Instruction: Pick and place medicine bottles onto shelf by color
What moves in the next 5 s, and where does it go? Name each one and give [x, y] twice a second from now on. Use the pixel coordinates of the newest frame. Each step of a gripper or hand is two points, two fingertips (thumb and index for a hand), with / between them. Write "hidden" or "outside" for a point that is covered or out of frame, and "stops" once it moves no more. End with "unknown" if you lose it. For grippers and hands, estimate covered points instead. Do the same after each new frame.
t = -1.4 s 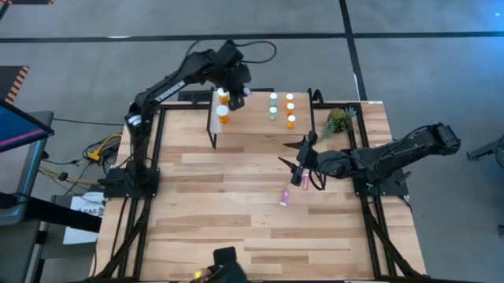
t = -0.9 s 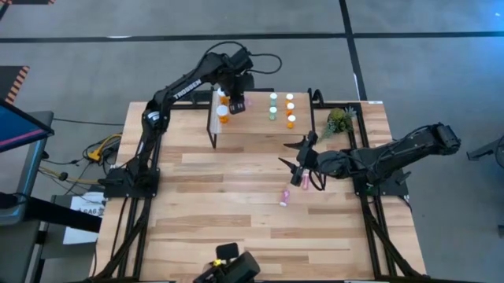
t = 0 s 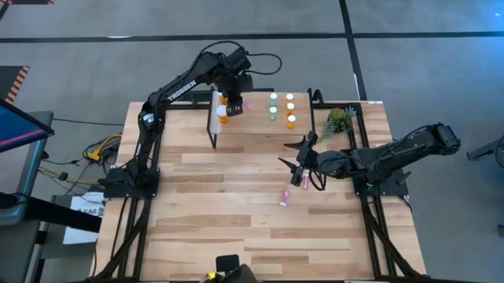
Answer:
pink medicine bottle with white cap: [244, 105] [248, 124] [252, 143] [255, 158] [256, 159] [255, 158] [256, 158] [257, 160] [255, 160] [254, 156] [255, 155]
robot's left gripper: [240, 100]/[241, 106] [245, 118]/[244, 124] [252, 150]/[249, 156] [253, 152]/[250, 158] [253, 152]/[250, 158] [254, 153]/[251, 159] [257, 153]/[252, 162] [257, 150]/[252, 158] [255, 155]/[249, 163] [256, 152]/[251, 160] [256, 151]/[252, 158]
robot's right gripper: [278, 158]/[284, 144] [275, 157]/[281, 143] [264, 163]/[268, 149] [256, 166]/[259, 153] [257, 168]/[258, 155] [257, 164]/[258, 159] stops

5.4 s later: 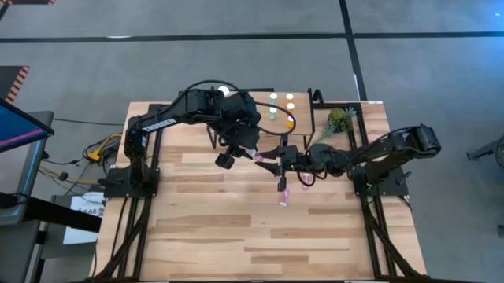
pink medicine bottle with white cap: [255, 155] [248, 116] [241, 96] [245, 97] [251, 111] [252, 113] stops
hand on the left: outside outside outside outside outside outside [228, 274]/[198, 274] [234, 269]/[204, 263] [235, 267]/[205, 260] [230, 270]/[203, 264] [221, 279]/[199, 272]
robot's left gripper: [256, 151]/[252, 156] [250, 119]/[249, 125] [239, 88]/[240, 94] [244, 92]/[245, 99] [247, 96]/[248, 101] [247, 102]/[247, 108] [249, 105]/[247, 112] [253, 108]/[249, 117] [252, 109]/[248, 117] [250, 112]/[249, 116] [248, 116]/[247, 120]
robot's right gripper: [255, 162]/[256, 156] [255, 159]/[257, 149] [255, 158]/[258, 147] [257, 161]/[259, 150] [257, 165]/[260, 154] [259, 165]/[261, 154] [269, 165]/[271, 154] stops

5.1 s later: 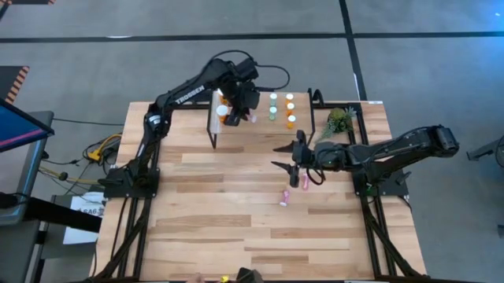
robot's left gripper: [248, 116]/[247, 119] [248, 117]/[246, 121] [248, 118]/[246, 122] [247, 117]/[246, 121] [248, 118]/[246, 122] [248, 120]/[247, 124] [251, 119]/[249, 123] [251, 119]/[249, 123] [250, 117]/[248, 122] [246, 106]/[243, 115] [245, 95]/[242, 106]
robot's right gripper: [271, 162]/[273, 150] [268, 137]/[272, 125] [255, 134]/[257, 121] [252, 128]/[255, 116] [252, 128]/[256, 115] [252, 125]/[256, 112] [252, 125]/[256, 113] [253, 125]/[255, 115] [253, 124]/[255, 117] [253, 122]/[255, 115] [255, 121]/[257, 114]

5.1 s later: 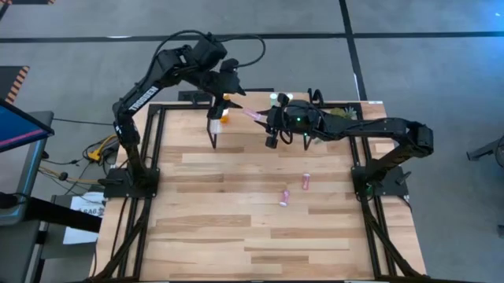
pink medicine bottle with white cap: [254, 116] [257, 111] [260, 107] [263, 103] [262, 109] [262, 110] [262, 110] [260, 109] [263, 103] [261, 101] [257, 104]
robot's left gripper: [245, 96]/[242, 107] [242, 91]/[239, 102] [234, 92]/[232, 99] [236, 102]/[235, 107] [245, 106]/[245, 119] [253, 111]/[253, 124] [256, 111]/[256, 124] [255, 114]/[254, 126] [240, 110]/[240, 123] [236, 105]/[236, 118] [231, 102]/[232, 115]
robot's right gripper: [255, 121]/[257, 113] [261, 108]/[263, 101] [267, 106]/[269, 99] [266, 111]/[268, 104] [265, 118]/[267, 111] [265, 119]/[267, 112] [264, 118]/[266, 111] [263, 116]/[265, 109] [268, 108]/[270, 101] [258, 104]/[260, 98] [260, 109]/[261, 103]

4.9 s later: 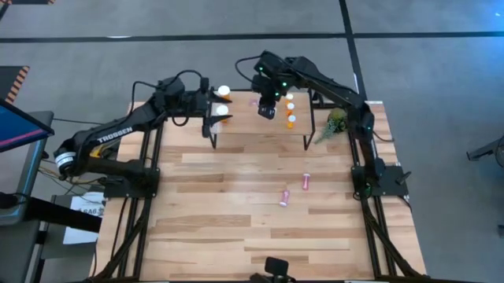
pink medicine bottle with white cap: [257, 103] [258, 107] [260, 116] [255, 125] [254, 125] [252, 126] [251, 125] [251, 124] stops
robot's left gripper: [232, 102]/[232, 114] [231, 106]/[231, 118] [243, 113]/[245, 126] [252, 120]/[253, 132] [252, 123]/[253, 131] [252, 125]/[253, 130] [253, 126]/[253, 130] [254, 125]/[254, 129] [250, 124]/[250, 128] stops
robot's right gripper: [259, 107]/[261, 101] [260, 110]/[262, 105] [263, 121]/[264, 115] [262, 130]/[262, 123] [260, 132]/[260, 126] [256, 131]/[256, 125] [250, 131]/[250, 123] [251, 130]/[251, 122] [250, 129]/[251, 118] stops

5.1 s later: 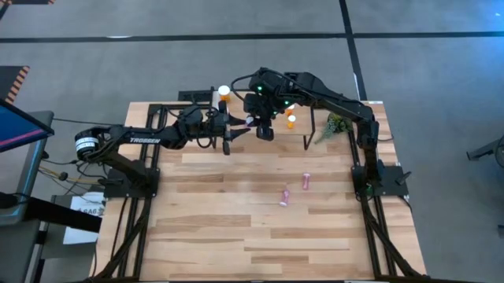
pink medicine bottle with white cap: [248, 123] [252, 112] [256, 101] [255, 96] [255, 96] [254, 100] stops
robot's left gripper: [250, 124]/[250, 129] [248, 118]/[250, 128] [230, 107]/[234, 117] [227, 109]/[231, 120] [227, 110]/[232, 120] [228, 110]/[232, 121] [228, 110]/[232, 121] [230, 112]/[234, 122] stops
robot's right gripper: [249, 125]/[249, 118] [251, 124]/[251, 117] [255, 107]/[256, 100] [258, 93]/[260, 87] [252, 101]/[254, 96] [253, 104]/[254, 99] [252, 105]/[254, 99] [251, 105]/[253, 97] [263, 101]/[266, 93] [276, 143]/[275, 132] [296, 177]/[296, 166]

